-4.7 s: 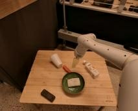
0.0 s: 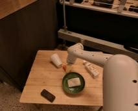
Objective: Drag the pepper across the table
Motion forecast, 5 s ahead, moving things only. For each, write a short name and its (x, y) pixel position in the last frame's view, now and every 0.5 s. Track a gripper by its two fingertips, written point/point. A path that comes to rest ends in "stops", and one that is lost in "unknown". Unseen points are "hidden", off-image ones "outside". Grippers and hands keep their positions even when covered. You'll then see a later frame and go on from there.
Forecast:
red pepper: (67, 69) (67, 69) (67, 69) (67, 69) (67, 69) (67, 69) (68, 69) (68, 69) (67, 68) (64, 70) (62, 72)
robot's right gripper: (69, 60)/(67, 71) (68, 59)/(66, 70) (68, 63)/(66, 73) (68, 64)/(65, 74) (67, 64)/(65, 73) (66, 67)/(66, 70) (66, 68)/(66, 69) (66, 68)/(66, 69) (65, 69)/(65, 69) (62, 71)/(62, 71) (60, 72)/(60, 73)

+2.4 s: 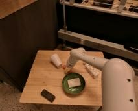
red pepper: (67, 69) (68, 69) (68, 69) (67, 68) (65, 70) (63, 72) (60, 73) (58, 74) (56, 76) (54, 77) (52, 78)
robot's right gripper: (67, 67)/(66, 71) (66, 68)/(66, 69) (66, 68)/(66, 69) (66, 68)/(65, 69) (63, 70)/(63, 71) (61, 72)/(61, 73) (58, 73)/(59, 74) (57, 75)/(57, 75) (55, 76)/(55, 77) (53, 77)/(54, 78) (52, 78)/(52, 79)

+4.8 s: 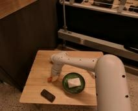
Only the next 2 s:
red pepper: (53, 78) (51, 79) (49, 80) (48, 80) (46, 81)
robot's right gripper: (52, 78)/(53, 79) (51, 79)/(51, 80) (49, 80)/(49, 81) (48, 81)/(48, 82) (46, 82)/(47, 83)

